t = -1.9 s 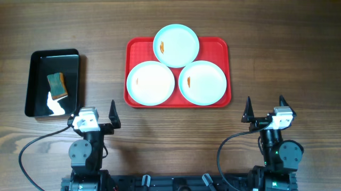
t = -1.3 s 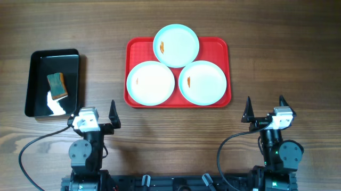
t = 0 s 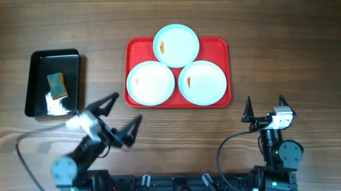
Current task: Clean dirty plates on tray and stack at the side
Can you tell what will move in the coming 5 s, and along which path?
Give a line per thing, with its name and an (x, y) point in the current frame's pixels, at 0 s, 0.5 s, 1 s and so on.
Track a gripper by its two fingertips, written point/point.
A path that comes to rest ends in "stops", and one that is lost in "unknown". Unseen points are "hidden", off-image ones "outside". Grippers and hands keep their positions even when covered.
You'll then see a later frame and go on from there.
robot's left gripper: (119, 95)/(141, 117) (69, 68)/(95, 54) (31, 76)/(50, 56) (34, 82)/(55, 68) (61, 88)/(65, 87) (50, 88)/(72, 77) (50, 85)/(70, 74) (57, 78)/(58, 78) (62, 87)/(63, 87) (57, 96)/(74, 86) (55, 96)/(74, 84)

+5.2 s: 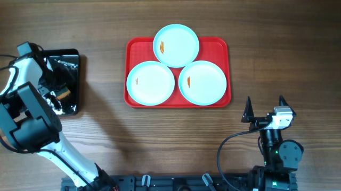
green and orange sponge: (59, 89) (59, 88) (59, 88) (59, 88) (59, 88) (59, 88) (59, 88) (56, 82) (52, 67) (50, 62) (50, 67)
robot's left gripper: (52, 93)/(73, 81) (54, 90)/(74, 77) (44, 94)/(64, 80) (52, 90)/(65, 80) (52, 89)/(64, 80) (53, 86)/(63, 80) (55, 88)/(66, 81) (59, 84)/(59, 84) (46, 46)/(46, 46) (50, 62)/(50, 62) (47, 68)/(48, 68)

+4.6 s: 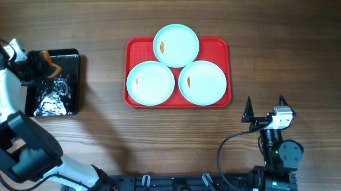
robot's right gripper: (249, 97)/(279, 96) (237, 101)/(259, 96) (235, 114)/(239, 100) (214, 72)/(239, 68) (151, 74)/(175, 72) (145, 73)/(169, 68) stops

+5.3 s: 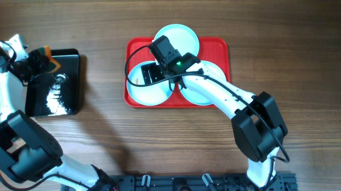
green and orange sponge: (48, 59) (48, 59) (48, 59) (48, 59) (48, 60) (49, 60) (49, 60) (49, 60) (49, 60) (50, 59) (54, 51)
robot's left gripper: (48, 58)/(48, 58) (48, 58)/(48, 58) (48, 58)/(48, 58) (48, 58)/(48, 58) (48, 58)/(48, 58) (48, 58)/(48, 58) (48, 58)/(48, 58) (48, 58)/(48, 58) (48, 59)/(48, 59) (48, 59)/(49, 59) (54, 51)/(54, 51)
robot's right gripper: (145, 74)/(169, 68) (145, 74)/(169, 68) (145, 74)/(168, 67) (147, 75)/(170, 68) (156, 76)/(172, 71) (160, 72)/(179, 66) (160, 73)/(177, 67) (160, 76)/(174, 72) (164, 77)/(174, 75) (169, 77)/(169, 76) (168, 76)/(169, 76)

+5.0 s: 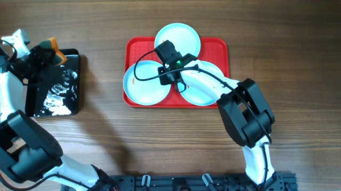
green and orange sponge: (54, 51) (42, 45) (35, 40) (23, 28) (23, 34) (28, 50) (25, 36) (46, 65) (79, 62) (121, 74) (146, 84)
robot's left gripper: (54, 51)/(54, 51) (41, 45)/(41, 45) (34, 44)/(34, 44) (28, 35)/(28, 35) (26, 39)/(26, 39) (14, 45)/(14, 45) (24, 33)/(24, 33) (33, 45)/(33, 45) (58, 48)/(58, 48) (137, 80)/(137, 80) (136, 83)/(136, 83)

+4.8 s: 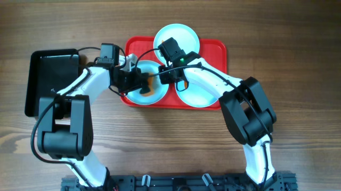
green and orange sponge: (146, 85) (145, 84) (144, 82) (138, 80) (132, 77) (127, 75) hidden (127, 75) (106, 65) (76, 56) (66, 75)
light blue plate: (145, 83) (145, 83) (144, 82) (150, 69) (155, 56) (160, 45) (164, 47) (229, 56) (256, 65) (254, 71) (254, 71)
robot's left gripper: (147, 83)/(147, 83) (126, 76)/(126, 76) (142, 79)/(142, 79) (127, 70)/(127, 70) (130, 74)/(130, 74) (127, 74)/(127, 74) (127, 74)/(127, 74) (127, 75)/(127, 75) (128, 70)/(128, 70) (62, 59)/(62, 59) (54, 84)/(57, 80)
robot's right gripper: (166, 77)/(167, 77) (166, 77)/(166, 77) (166, 77)/(166, 77) (165, 77)/(165, 77) (192, 43)/(192, 43) (182, 41)/(182, 41) (179, 43)/(179, 42) (243, 49)/(243, 49) (261, 69)/(279, 84) (172, 75)/(194, 77) (156, 83)/(180, 82)

